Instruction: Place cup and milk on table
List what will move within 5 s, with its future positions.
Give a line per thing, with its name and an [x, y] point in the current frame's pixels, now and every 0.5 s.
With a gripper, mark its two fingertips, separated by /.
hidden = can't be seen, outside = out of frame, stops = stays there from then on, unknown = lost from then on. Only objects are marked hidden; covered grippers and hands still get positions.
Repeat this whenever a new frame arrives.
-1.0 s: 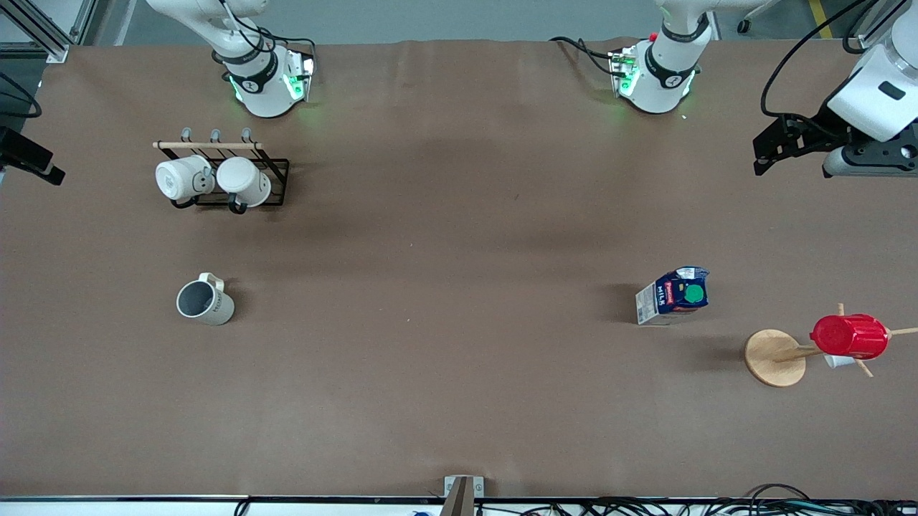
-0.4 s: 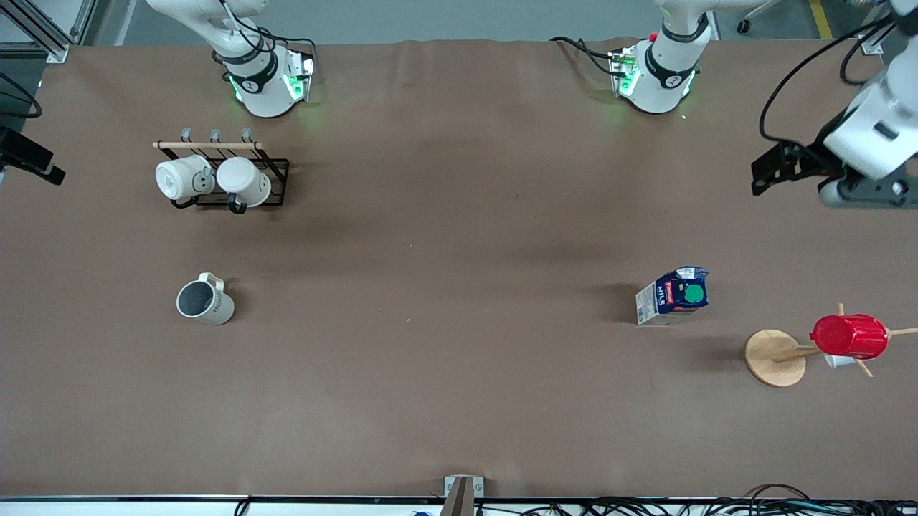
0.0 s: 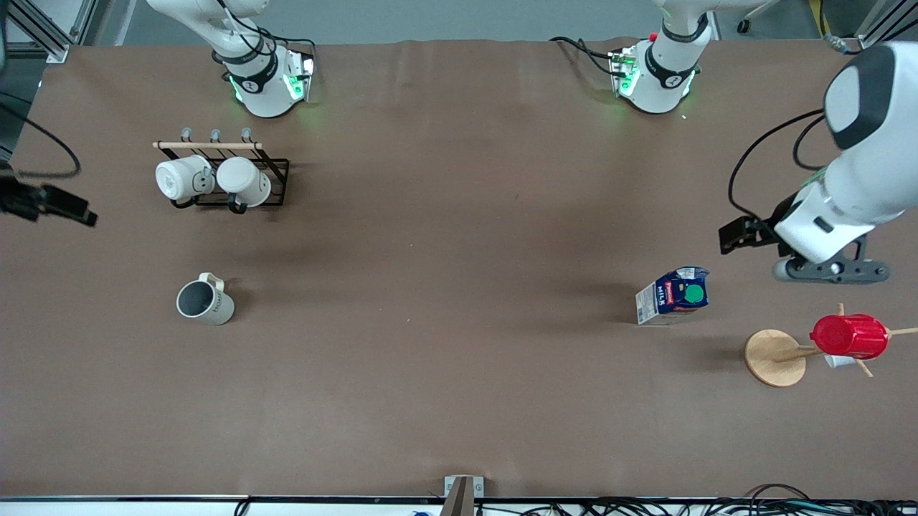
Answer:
grey mug: [205, 300] [205, 300] [206, 300] [214, 301] [223, 303] [265, 304] [368, 290] [430, 280] [441, 277] [453, 275] [456, 274]
blue milk carton: [671, 297] [671, 297] [671, 297] [673, 299] [676, 302] [681, 302] [667, 295] [614, 284] [562, 278] [510, 271] hidden
robot's left gripper: [723, 251]/[777, 253] [697, 275]/[745, 277] [678, 291]/[722, 291] [675, 290]/[704, 290] [678, 291]/[694, 292] [688, 293]/[705, 294] [684, 287]/[702, 288] [610, 275]/[628, 273] [534, 268]/[551, 265] [508, 267]/[523, 265] [492, 268]/[507, 266]
robot's right gripper: [43, 221]/[96, 226] [109, 289]/[152, 290] [152, 304]/[192, 303] [165, 309]/[197, 308] [182, 311]/[185, 311] [241, 307]/[243, 307] [349, 298]/[351, 298] [428, 283]/[430, 282] [440, 282]/[442, 281] [427, 293]/[455, 281] [323, 284]/[371, 280]

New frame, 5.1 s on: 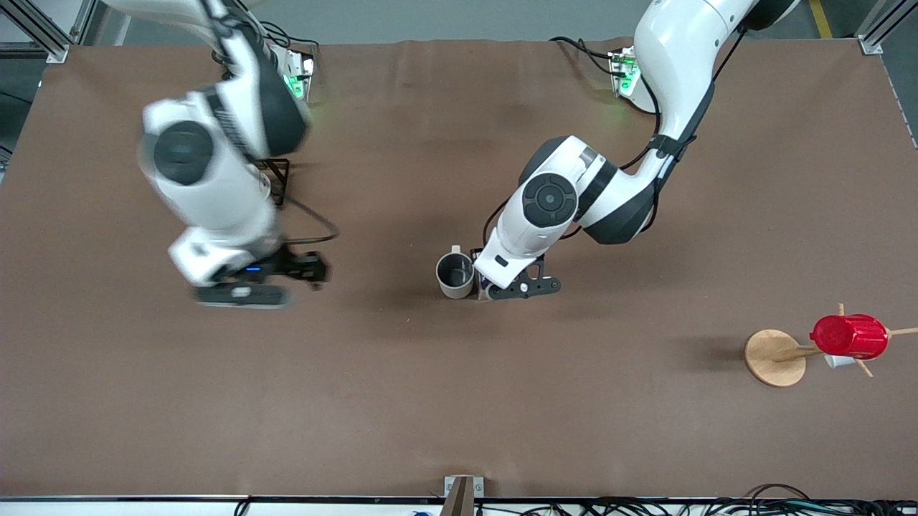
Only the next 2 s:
robot's left gripper: [489, 266]/[505, 265] [477, 274]/[513, 270] [590, 286]/[642, 277] [719, 245]/[780, 236] [746, 197]/[807, 194]
robot's right gripper: [268, 283]/[318, 285] [44, 250]/[102, 261] [13, 198]/[65, 212] [33, 197]/[86, 208] [35, 195]/[88, 204]

